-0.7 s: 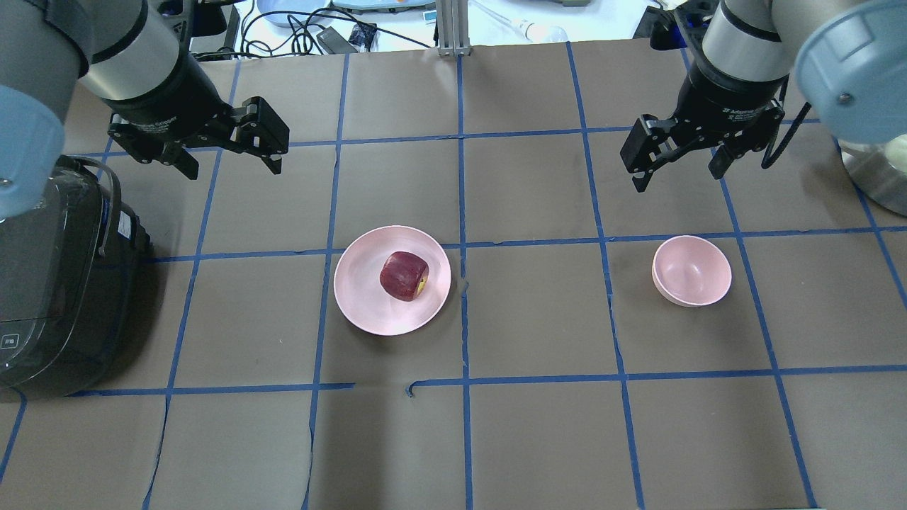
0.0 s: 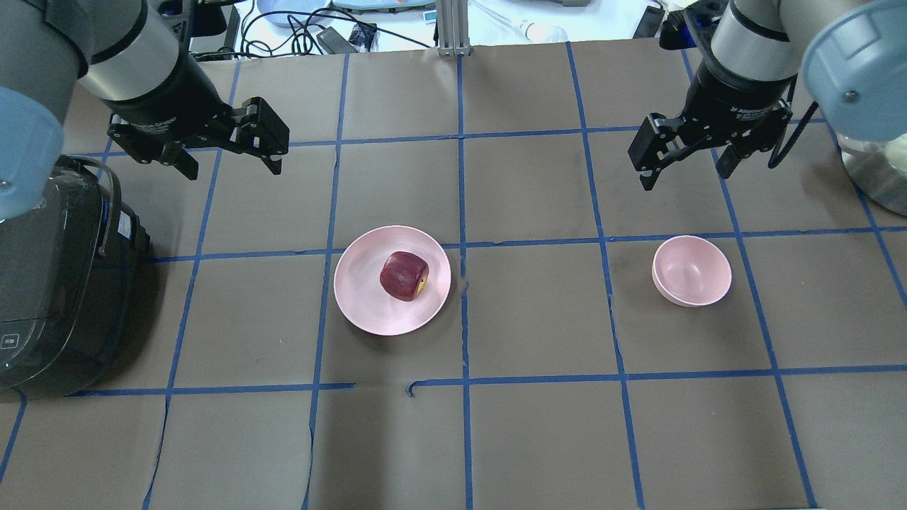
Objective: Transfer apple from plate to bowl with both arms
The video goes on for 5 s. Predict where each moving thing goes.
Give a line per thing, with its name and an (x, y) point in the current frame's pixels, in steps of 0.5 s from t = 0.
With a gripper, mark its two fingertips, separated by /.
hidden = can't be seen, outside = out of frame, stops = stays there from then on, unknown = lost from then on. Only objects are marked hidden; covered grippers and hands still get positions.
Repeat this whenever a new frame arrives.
red apple: (404, 276) (404, 276) (404, 276) (404, 276) (404, 276) (404, 276) (404, 276) (402, 274) (403, 250) (420, 213) (444, 201)
small pink bowl: (692, 271) (692, 271) (692, 271) (692, 271) (692, 271) (692, 271) (692, 271) (692, 271) (692, 271) (692, 271) (671, 269)
robot's left gripper: (200, 174)/(277, 168) (200, 178)/(277, 173) (201, 184)/(278, 178) (219, 194)/(293, 187) (296, 217)/(359, 209) (371, 243)/(426, 238) (386, 265)/(436, 269) (386, 276)/(423, 283) (384, 247)/(422, 252) (399, 215)/(439, 211) (434, 201)/(477, 190)
robot's right gripper: (649, 185)/(719, 174) (664, 182)/(735, 174) (661, 183)/(732, 175) (634, 182)/(702, 176) (633, 193)/(703, 185) (661, 199)/(729, 186) (745, 207)/(803, 196) (737, 228)/(792, 225) (699, 249)/(749, 252) (690, 263)/(733, 267) (704, 267)/(713, 268)

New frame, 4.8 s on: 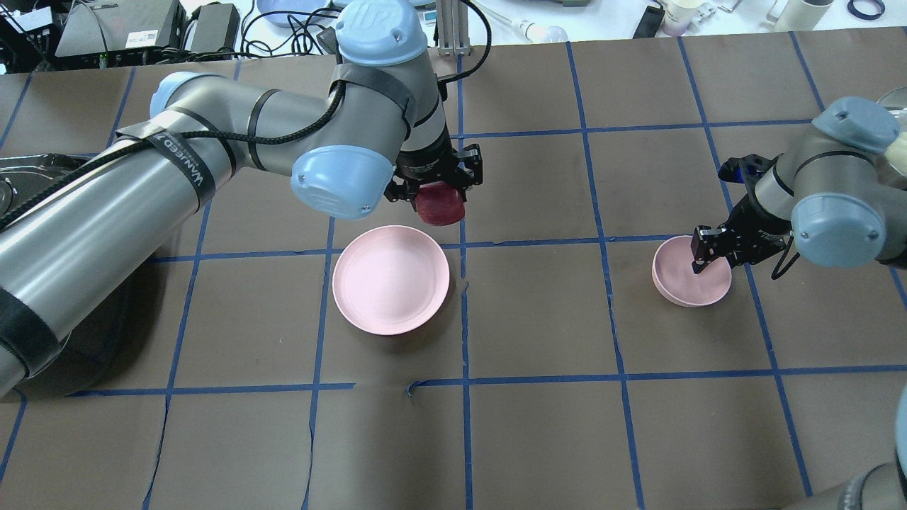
red apple: (439, 203) (451, 199) (462, 196) (473, 194) (482, 206) (490, 218) (513, 239) (537, 266) (535, 278) stops
small pink bowl: (692, 271) (645, 267) (598, 263) (554, 260) (544, 266) (533, 273) stops
robot's left gripper: (419, 206)/(461, 197) (445, 201)/(488, 188) (449, 201)/(492, 187) (449, 199)/(492, 185) (450, 202)/(493, 188) (458, 212)/(501, 198) (496, 251)/(536, 235) (516, 271)/(553, 256) (511, 285)/(551, 270) (493, 234)/(550, 216) (392, 171)/(461, 157)
robot's right gripper: (692, 267)/(725, 270) (705, 260)/(708, 260) (645, 245)/(647, 245) (582, 270)/(584, 270) (555, 281)/(559, 282) (562, 260)/(601, 263) (617, 241)/(671, 245) (654, 185)/(715, 187) (666, 152)/(730, 153) (670, 140)/(739, 141) (638, 143)/(708, 140)

